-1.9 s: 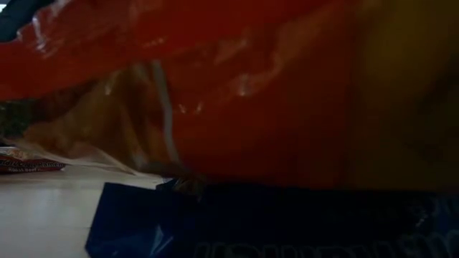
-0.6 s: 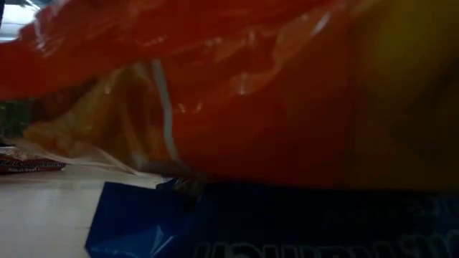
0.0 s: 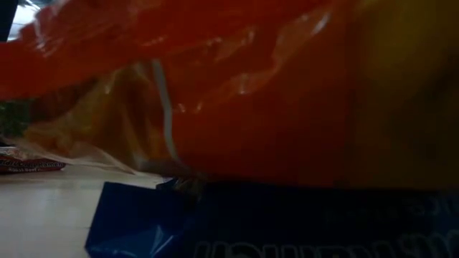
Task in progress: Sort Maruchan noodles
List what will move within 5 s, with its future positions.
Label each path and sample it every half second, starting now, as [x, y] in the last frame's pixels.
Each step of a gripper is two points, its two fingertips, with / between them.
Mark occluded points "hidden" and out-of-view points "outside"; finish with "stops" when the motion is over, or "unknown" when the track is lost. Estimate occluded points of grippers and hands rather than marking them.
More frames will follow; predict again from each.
orange Maruchan noodle packet: [258, 90] [258, 90] [258, 90] [258, 90] [258, 90] [258, 90] [258, 90] [258, 90] [250, 87] [218, 90] [194, 90]
blue soy sauce ramen packet: [294, 226] [294, 226] [294, 226] [294, 226] [294, 226] [294, 226] [294, 226] [294, 226] [303, 223] [333, 217] [361, 213]

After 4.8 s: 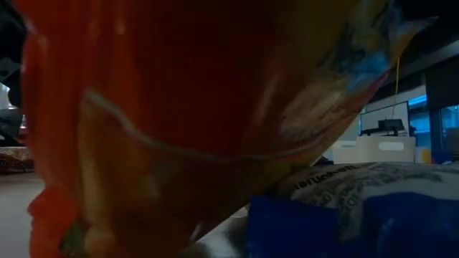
orange Maruchan noodle packet: [190, 100] [199, 75] [208, 50] [247, 18] [231, 62] [227, 85] [225, 111] [222, 123] [218, 113] [216, 96] [232, 95]
left gripper: outside outside [90, 75]/[97, 72] [179, 59]/[186, 49] [162, 100]/[169, 95] [171, 77]/[176, 73] [160, 96]/[164, 92] [163, 93]/[167, 89] [164, 93]/[168, 89] stops
right gripper: outside outside outside outside [246, 50]/[248, 47] [239, 75]/[241, 72] [238, 101]/[240, 98] [234, 111]/[237, 108] [231, 98]/[233, 96] [230, 84]/[232, 82] [250, 85]/[252, 84]

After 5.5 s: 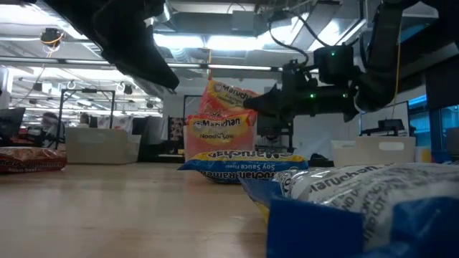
orange Maruchan noodle packet: [227, 109] [229, 113] [233, 125] [232, 135] [231, 135] [231, 136] [231, 136] hidden hidden hidden hidden
orange Maruchan noodle packet: [219, 138] [219, 138] [230, 138] [232, 138] [232, 138] [232, 138] [231, 138] [225, 139] [218, 141] stops
translucent plastic bin: [219, 148] [219, 148] [230, 148] [231, 148] [231, 148] [231, 148] [230, 148] [225, 148] [219, 148] stops
left gripper: [174, 89]/[179, 83] [174, 89]/[179, 83] [179, 90]/[184, 85] [181, 94]/[186, 89] [190, 109]/[195, 105] [200, 125]/[205, 121] [208, 139]/[213, 135] [208, 146]/[212, 142] [207, 145]/[211, 142] [218, 123]/[221, 118] [228, 77]/[232, 67]
right gripper: [243, 104]/[245, 102] [249, 110]/[251, 108] [260, 120]/[261, 115] [263, 123]/[265, 115] [265, 125]/[266, 118] [266, 127]/[267, 122] [266, 132]/[267, 128] [260, 139]/[262, 136] [255, 131]/[257, 128] [255, 110]/[257, 106] [261, 85]/[264, 80]

